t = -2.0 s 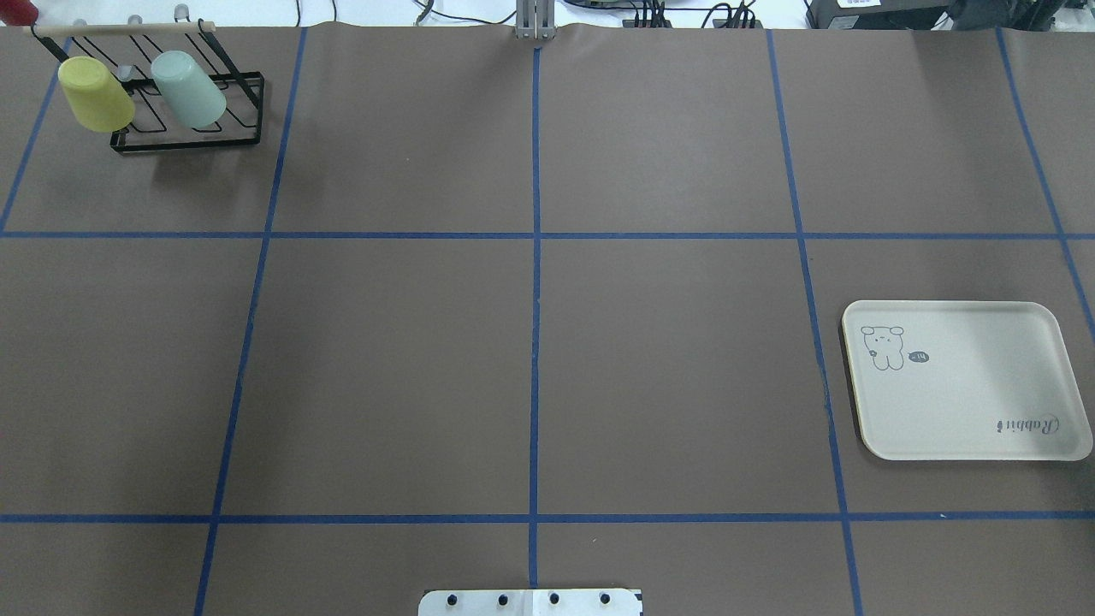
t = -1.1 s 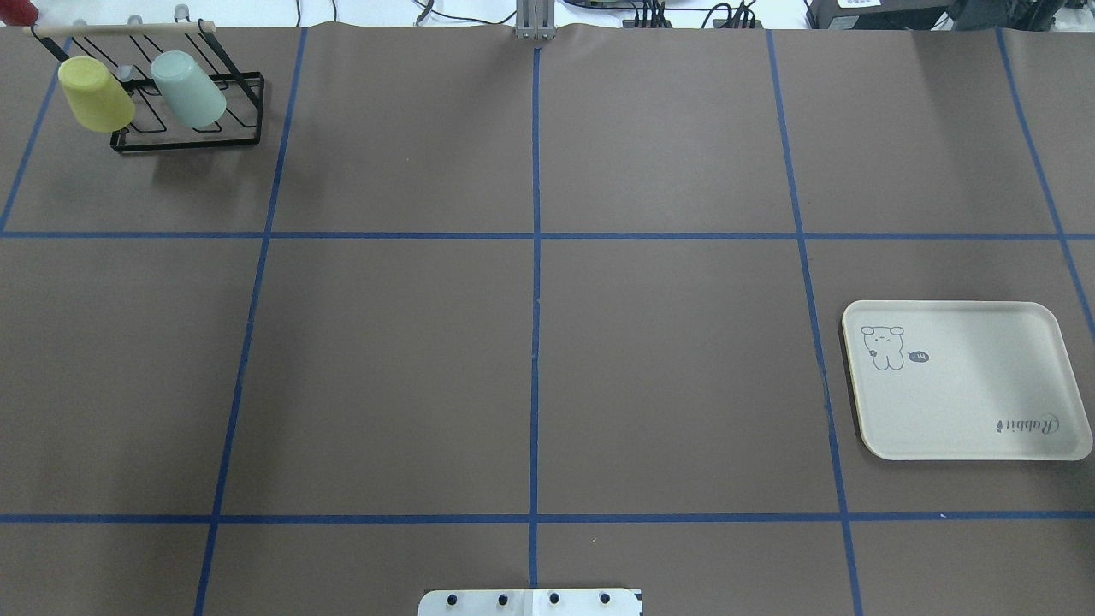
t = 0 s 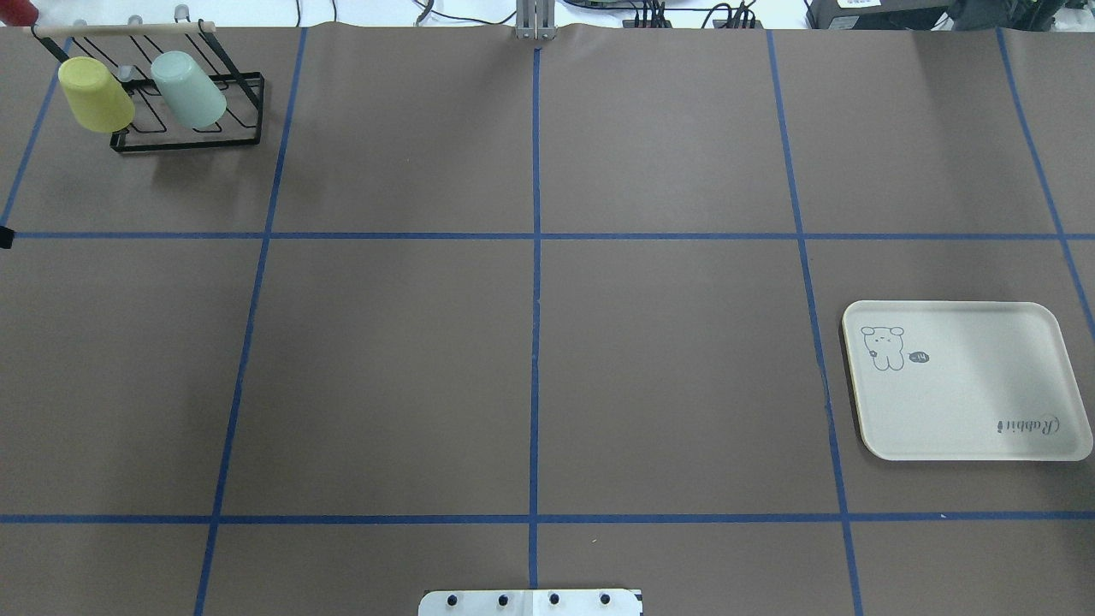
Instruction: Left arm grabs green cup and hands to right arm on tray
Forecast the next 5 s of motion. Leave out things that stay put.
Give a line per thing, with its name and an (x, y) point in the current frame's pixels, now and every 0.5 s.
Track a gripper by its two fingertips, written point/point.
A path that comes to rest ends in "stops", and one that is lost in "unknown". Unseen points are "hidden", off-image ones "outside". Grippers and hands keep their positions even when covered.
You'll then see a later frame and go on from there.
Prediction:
robot's left gripper: outside/(3, 241) (66, 155)/(136, 161) (138, 102)/(205, 109) (134, 90)/(202, 97) (142, 90)/(209, 96) (142, 96)/(205, 103) (142, 99)/(205, 105) (149, 88)/(212, 94) (149, 78)/(213, 85) (149, 72)/(207, 80) (154, 57)/(198, 62)
robot's right gripper: outside outside (1090, 254)/outside stops

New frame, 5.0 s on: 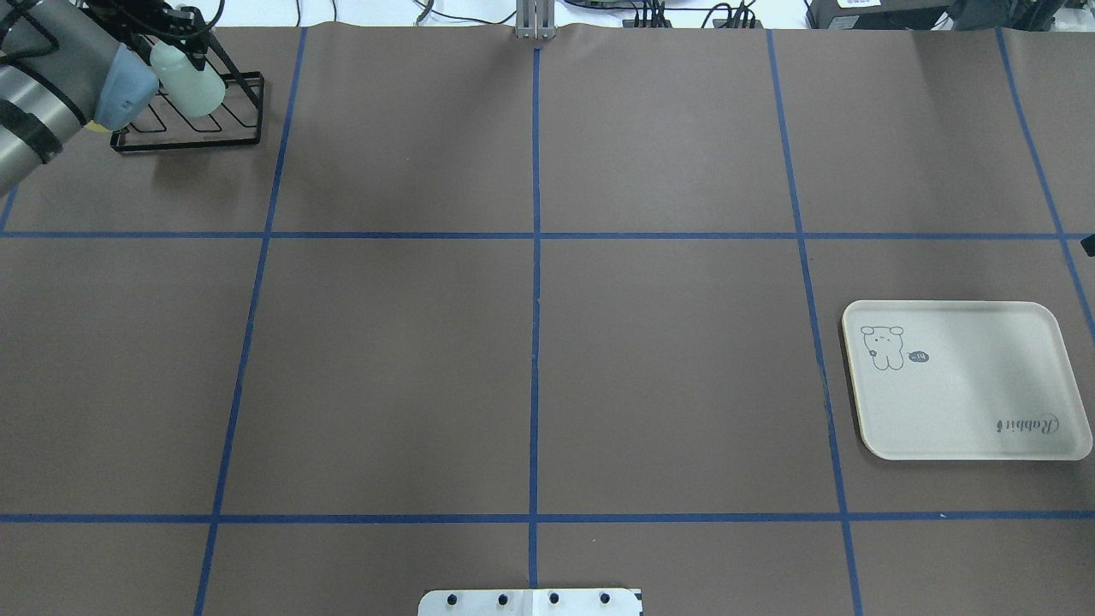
pale green cup: (188, 77) (157, 36) (245, 64) (353, 103) (460, 142) (530, 147) (571, 151) (551, 151) (554, 164) (571, 181) (589, 194)
robot's left gripper: (155, 61)/(199, 65) (115, 11)/(161, 11) (108, 25)/(158, 21) (261, 107)/(311, 85) (414, 158)/(461, 116) (518, 163)/(548, 94) (520, 197)/(524, 117) (513, 195)/(506, 114) (527, 213)/(520, 133) (546, 236)/(540, 157) (565, 244)/(559, 163)
robot's right gripper: (1085, 250)/outside (1083, 250)/outside (1071, 240)/outside (948, 210)/(1008, 208) (812, 167)/(863, 194) (729, 166)/(765, 214) (685, 167)/(707, 232) (655, 183)/(658, 262) (643, 191)/(641, 271) (633, 183)/(629, 263) (626, 192)/(623, 267)

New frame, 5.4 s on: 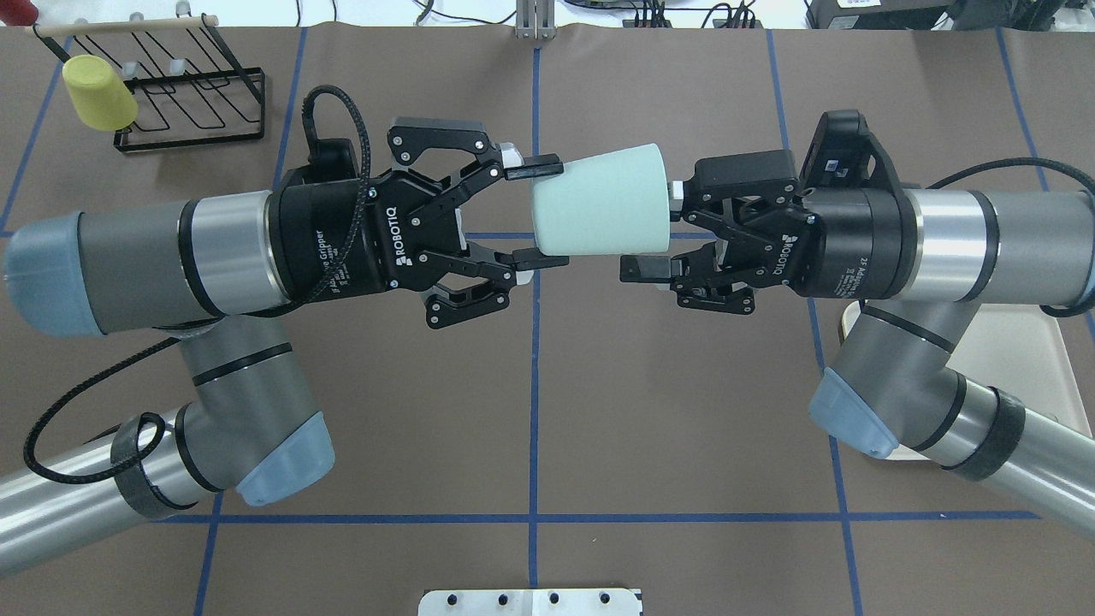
pale green cup: (602, 204) (604, 207) (631, 214) (662, 221) (734, 250) (851, 257) (953, 286) (1004, 334) (1001, 369) (1001, 375) (992, 373)
robot's left gripper: (569, 247)/(564, 167) (571, 250)/(566, 172) (563, 269)/(555, 158) (546, 253)/(536, 138) (495, 190)/(500, 85) (393, 155)/(424, 73) (330, 168)/(382, 112) (299, 183)/(359, 140) stops
robot's right gripper: (621, 208)/(617, 267) (617, 232)/(615, 254) (618, 239)/(617, 243) (645, 242)/(644, 246) (732, 279)/(732, 282) (851, 269)/(852, 271) (975, 306)/(977, 307) (1030, 354)/(1032, 355) (1017, 386)/(1019, 386) stops

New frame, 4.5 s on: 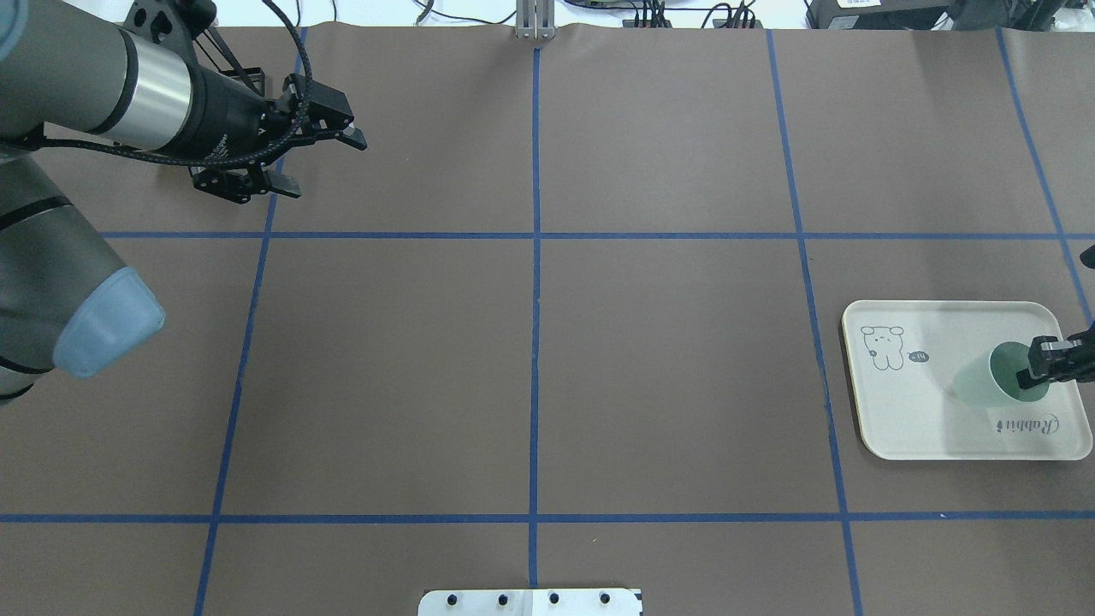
robot's left gripper: (302, 187)/(361, 144) (303, 187)/(363, 144) (303, 184)/(363, 141) (225, 170)/(292, 140) outside/(75, 190) outside outside outside outside outside outside
robot's right gripper: (1016, 384)/(1019, 384) (1011, 381)/(1014, 381) (1003, 364)/(1039, 369) (1045, 302)/outside outside outside outside outside outside outside outside

